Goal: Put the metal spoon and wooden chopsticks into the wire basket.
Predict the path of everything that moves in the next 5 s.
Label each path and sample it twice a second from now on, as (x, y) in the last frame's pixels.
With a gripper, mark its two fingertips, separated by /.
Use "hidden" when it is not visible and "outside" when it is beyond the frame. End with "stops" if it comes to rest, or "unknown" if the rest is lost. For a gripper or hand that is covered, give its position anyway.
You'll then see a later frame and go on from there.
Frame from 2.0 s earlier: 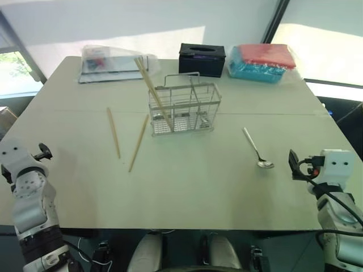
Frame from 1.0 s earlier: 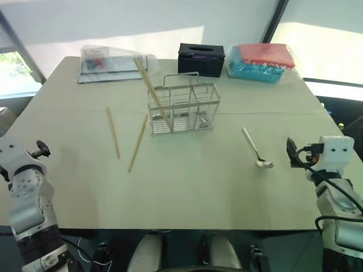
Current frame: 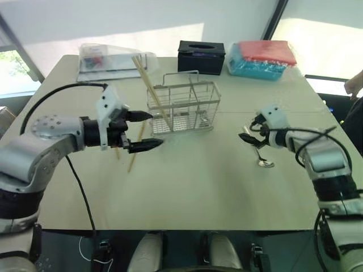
metal spoon: (258, 149) (255, 148) (251, 146) (263, 124) (236, 43) (200, 56) (196, 76) (197, 89) (197, 100) stops
wooden chopstick: (114, 133) (111, 134) (107, 136) (106, 136) (106, 136) (104, 136) (105, 135) (106, 135) (107, 134) (109, 134) (106, 123)
wooden chopstick: (138, 143) (136, 145) (132, 146) (132, 146) (132, 146) (129, 146) (131, 146) (132, 145) (133, 144) stops
left gripper: (164, 141)/(153, 116) (167, 140)/(158, 115) (168, 140)/(160, 114) (165, 134)/(157, 108) (156, 116)/(143, 92) (151, 107)/(136, 83) (136, 107)/(117, 89) (118, 106)/(96, 94) (109, 112)/(85, 105) (113, 117)/(92, 114) (106, 110)/(98, 109)
right gripper: (238, 135)/(250, 129) (240, 133)/(245, 119) (240, 137)/(236, 117) (253, 118)/(255, 114) (237, 37)/(238, 29) (199, 53)/(202, 50) (202, 88)/(205, 77) (212, 121)/(214, 100) (219, 146)/(222, 117) (218, 151)/(223, 123) (218, 151)/(224, 123)

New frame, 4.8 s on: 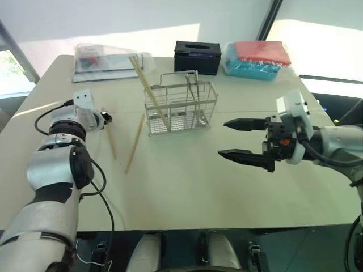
wooden chopstick: (110, 134) (100, 107) (83, 51) (121, 65) (159, 80) (172, 94) (170, 94) (167, 94) (167, 94) (166, 94) (169, 94)
wooden chopstick: (135, 144) (136, 144) (136, 143) (138, 143) (139, 143) (139, 143) (137, 143) (136, 144) (133, 143) (127, 141) (100, 67)
left gripper: (111, 120)/(102, 119) (99, 94)/(92, 94) (79, 38)/(74, 37) (122, 38)/(114, 36) (165, 38)/(153, 36) (181, 48)/(159, 43) (167, 80)/(145, 74) (153, 112)/(132, 105) (145, 128)/(128, 122) (136, 126)/(127, 123) (99, 50)/(93, 50)
right gripper: (218, 152)/(223, 124) (219, 149)/(225, 123) (220, 148)/(227, 122) (220, 144)/(230, 120) (221, 140)/(233, 118) (220, 137)/(232, 115) (218, 137)/(229, 115) (215, 137)/(226, 115) (214, 137)/(225, 115) (213, 137)/(225, 116) (216, 140)/(227, 119)

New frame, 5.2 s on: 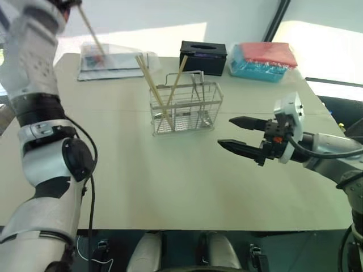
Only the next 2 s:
wooden chopstick: (85, 18) (158, 42) (164, 62) (163, 73) (161, 79)
left gripper: (77, 0)/(71, 0) (158, 11)/(153, 10) (154, 36)/(142, 28) (138, 46)/(118, 29) (125, 92)/(107, 68)
right gripper: (217, 141)/(229, 120) (219, 141)/(232, 120) (219, 140)/(232, 119) (220, 138)/(232, 118) (230, 138)/(243, 117)

